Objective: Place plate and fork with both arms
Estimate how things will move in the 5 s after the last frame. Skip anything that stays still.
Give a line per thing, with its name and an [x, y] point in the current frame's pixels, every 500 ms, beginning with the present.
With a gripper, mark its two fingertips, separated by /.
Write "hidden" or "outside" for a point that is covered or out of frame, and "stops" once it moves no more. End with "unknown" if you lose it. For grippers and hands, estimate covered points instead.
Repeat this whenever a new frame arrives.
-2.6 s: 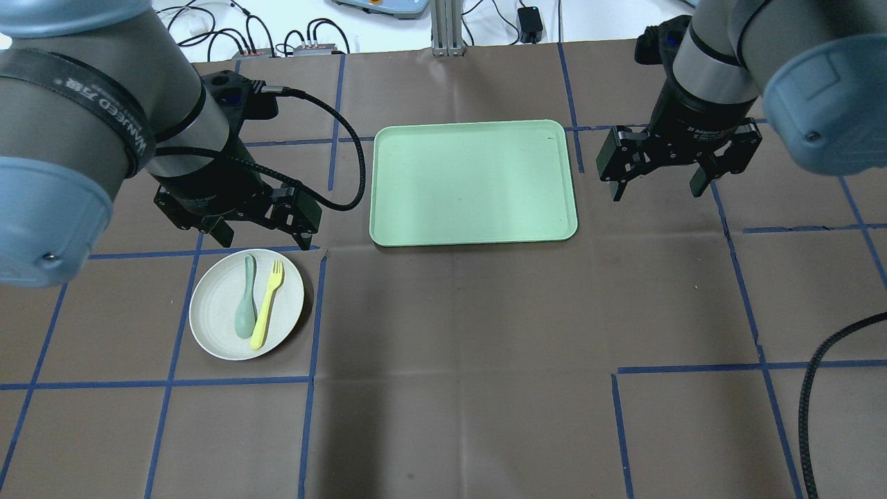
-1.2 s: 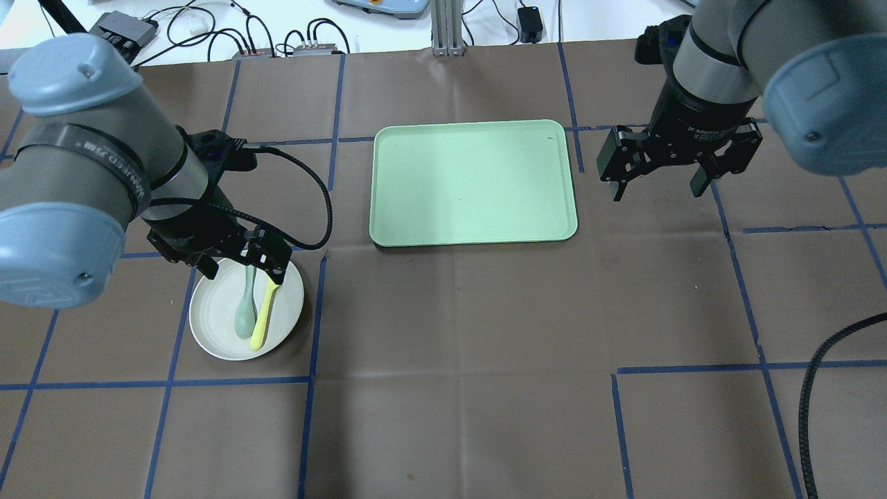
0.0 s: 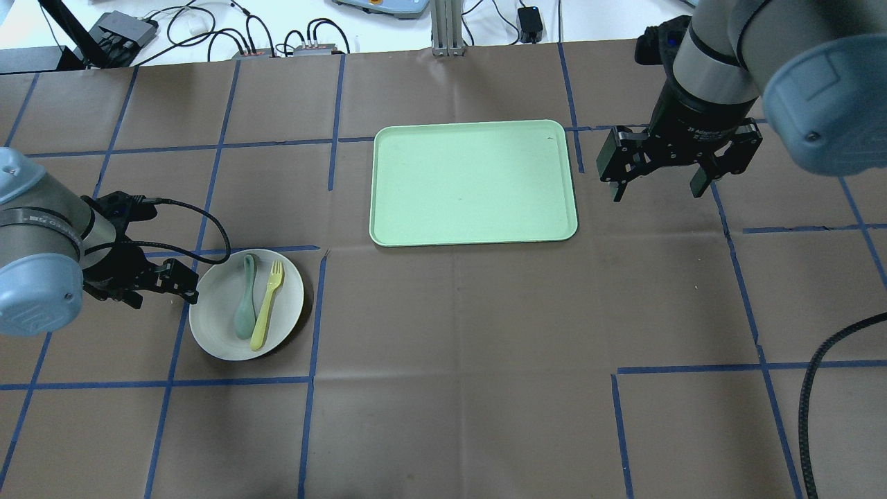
white round plate: [247, 305] [247, 305] [247, 305] [247, 305] [252, 304] [267, 299] [324, 262] [383, 212] [405, 198] [432, 182] [455, 169]
yellow plastic fork: [268, 304] [268, 304] [268, 304] [268, 303] [272, 302] [288, 297] [342, 261] [400, 212] [421, 199] [447, 184] [468, 172]
pale green spoon: [247, 299] [247, 299] [247, 299] [247, 299] [251, 299] [266, 293] [322, 259] [378, 210] [399, 195] [426, 180] [448, 168]
robot's left gripper: [145, 305]/[195, 300] [160, 313]/[206, 308] [175, 315]/[213, 310] [190, 315]/[212, 312] [200, 317]/[205, 316] [223, 310]/[225, 309] [272, 280]/[273, 279] [330, 223]/[332, 223] [383, 190]/[385, 189] [402, 174]/[404, 174] [395, 176]/[415, 171]

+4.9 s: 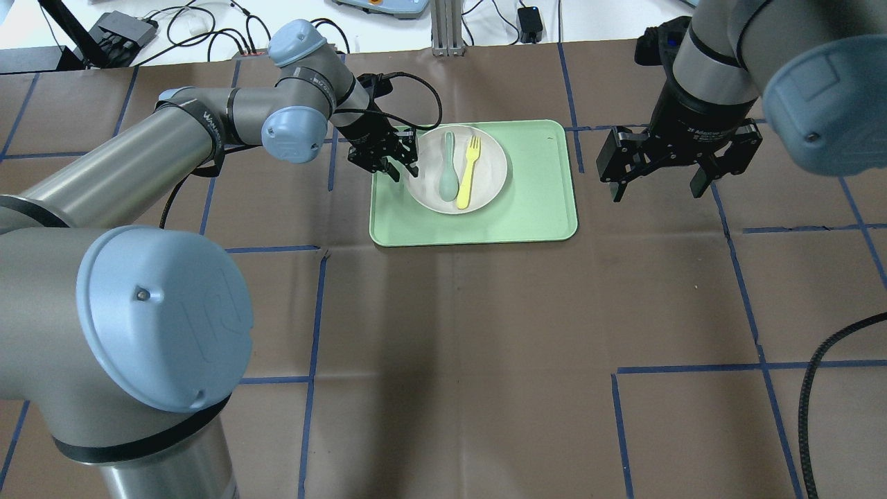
robot's left gripper: [398, 176]/[412, 172] [359, 168]/[403, 158] [276, 155]/[337, 151] [214, 161]/[285, 159] [215, 192]/[286, 189] [219, 194]/[289, 191] stops
robot's right gripper: [618, 195]/[691, 191] [618, 196]/[691, 192] [618, 193]/[690, 190] [618, 189]/[691, 185] [602, 170]/[670, 166] [527, 142]/[589, 138] [462, 142]/[518, 139] [454, 153]/[503, 151] [461, 162]/[491, 161] [461, 167]/[486, 167] [460, 172]/[485, 172]

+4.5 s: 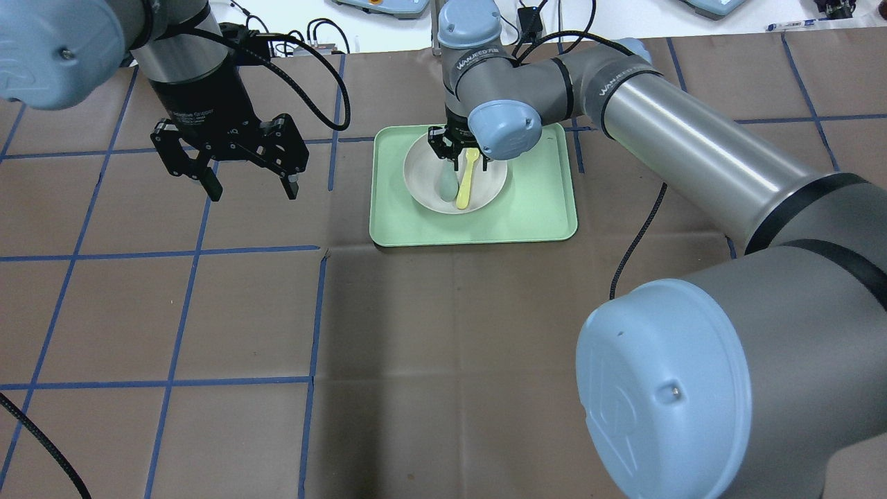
yellow plastic fork: [468, 172] [468, 172] [468, 172] [468, 171] [467, 171] [463, 163] [485, 154] [518, 162] [549, 170] stops
robot's right gripper: [461, 167]/[486, 167] [460, 172]/[485, 172] [461, 175]/[485, 175] [465, 176]/[480, 176] [467, 173]/[475, 173] [462, 164]/[470, 164] [485, 158]/[493, 158] [541, 160]/[550, 160] [547, 175]/[555, 174] [540, 172]/[561, 170] [541, 151]/[591, 147]

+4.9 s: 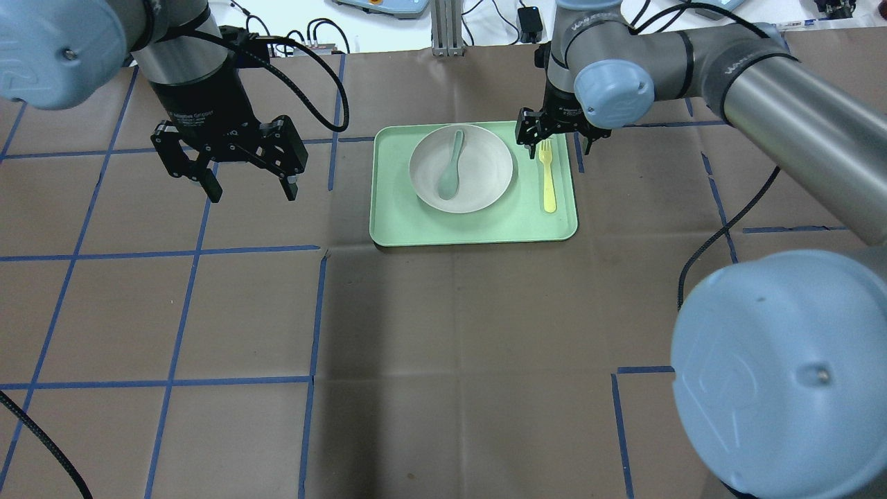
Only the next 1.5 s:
robot's right gripper: [537, 155]/[584, 151] [574, 139]/[633, 133] [607, 165]/[676, 158] [620, 194]/[693, 186]

